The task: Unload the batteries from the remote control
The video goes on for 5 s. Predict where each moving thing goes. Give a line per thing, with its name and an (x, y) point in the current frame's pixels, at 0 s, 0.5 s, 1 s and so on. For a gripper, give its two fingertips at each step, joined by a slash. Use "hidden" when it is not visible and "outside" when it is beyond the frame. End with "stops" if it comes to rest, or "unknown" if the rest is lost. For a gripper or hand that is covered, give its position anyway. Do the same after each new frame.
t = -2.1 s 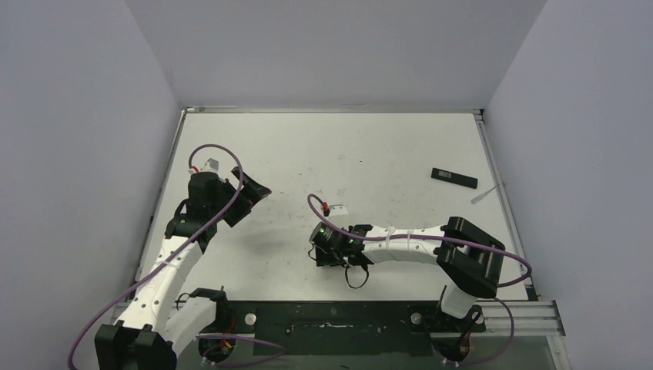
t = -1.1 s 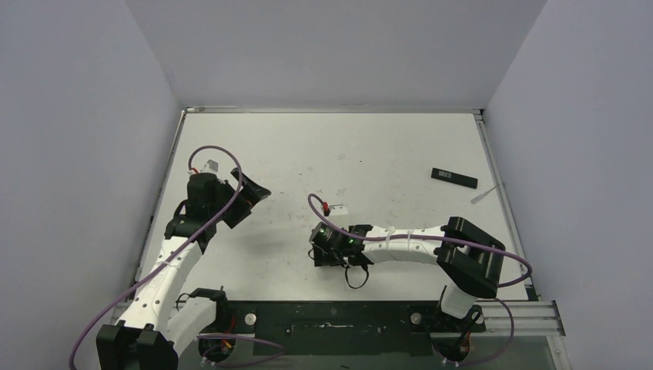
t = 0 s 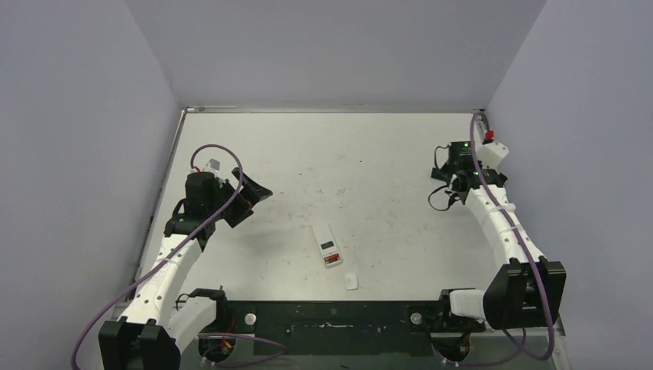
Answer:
robot's right gripper: (452, 176)/(476, 195) (463, 187)/(477, 199) (468, 188)/(480, 199) (468, 189)/(479, 199) (471, 189)/(479, 198) (471, 191)/(480, 200) (470, 195)/(479, 204) (471, 195)/(478, 203) (473, 195)/(477, 199) (471, 206)/(472, 208) (426, 195)/(428, 196)

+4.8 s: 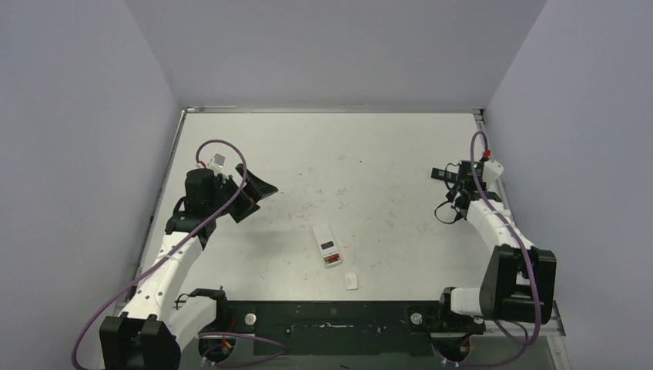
clear-handled screwdriver: hidden hidden (362, 196) (342, 206) (323, 217) (323, 216) (323, 216) (323, 207) (323, 196) (323, 192) (322, 189)
robot's left gripper: (260, 205)/(276, 188) (268, 201)/(282, 187) (297, 199)/(308, 191) (309, 193)/(315, 188) (312, 193)/(316, 189) (313, 195)/(315, 193) (314, 194)/(314, 194) (314, 192)/(314, 192) (309, 177)/(309, 177) (309, 171)/(309, 171) (308, 171)/(308, 171)
robot's right gripper: (455, 197)/(458, 198) (404, 203)/(406, 204) (365, 214)/(366, 213) (345, 226)/(346, 226) (333, 230)/(334, 229) (332, 228)/(333, 227) (331, 229)/(332, 228) (327, 227)/(334, 219) (338, 206)/(342, 203) (332, 200)/(332, 199) (329, 194)/(329, 194)

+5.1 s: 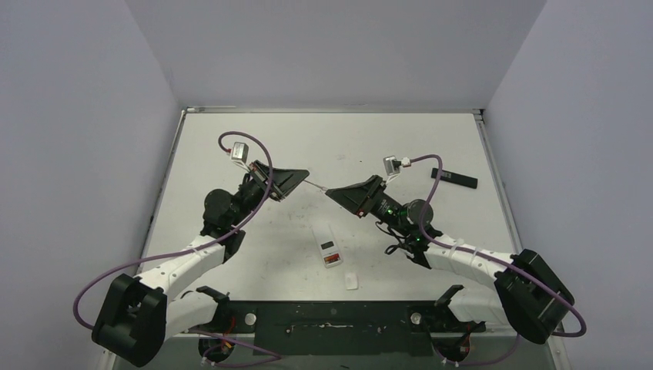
clear-handled screwdriver: (321, 188) (320, 189) (321, 191) (330, 205) (336, 217) (335, 215) (335, 214) (336, 216) (338, 219) (349, 220) (358, 221)
robot's left gripper: (308, 171)/(308, 171) (308, 171)/(308, 171) (309, 176)/(310, 171) (305, 185)/(307, 185) (323, 208)/(322, 212) (327, 220)/(327, 222) (327, 222)/(327, 222) (327, 223)/(327, 223) (322, 205)/(328, 210) (284, 203)/(303, 196) (254, 209)/(279, 196)
robot's right gripper: (328, 192)/(328, 192) (327, 192)/(327, 192) (327, 192)/(327, 192) (341, 196)/(341, 195) (346, 217)/(346, 216) (344, 215)/(344, 213) (344, 215)/(344, 214) (344, 216)/(344, 215) (346, 219)/(347, 218) (350, 219)/(351, 218) (357, 223)/(359, 222)

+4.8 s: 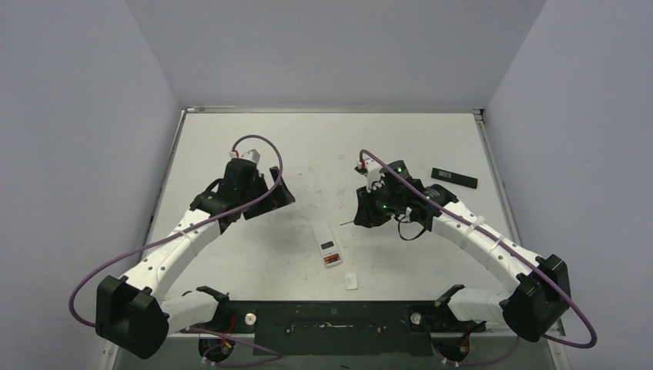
clear-handled screwdriver: (356, 220) (361, 221) (370, 209) (390, 191) (395, 191) (391, 194) (384, 196) (373, 213) (361, 233) (348, 252) (345, 253)
robot's left gripper: (268, 208)/(293, 199) (247, 206)/(269, 192) (276, 224)/(301, 213) (302, 225)/(328, 213) (306, 231)/(333, 222) (309, 239)/(334, 230) (312, 238)/(332, 230) stops
robot's right gripper: (355, 222)/(357, 220) (358, 223)/(361, 222) (365, 210)/(368, 209) (388, 189)/(391, 189) (392, 191)/(395, 191) (388, 195)/(390, 195) (382, 197)/(385, 196) (369, 212)/(372, 211) (358, 248)/(360, 247) (349, 259)/(351, 257) (347, 256)/(349, 254)

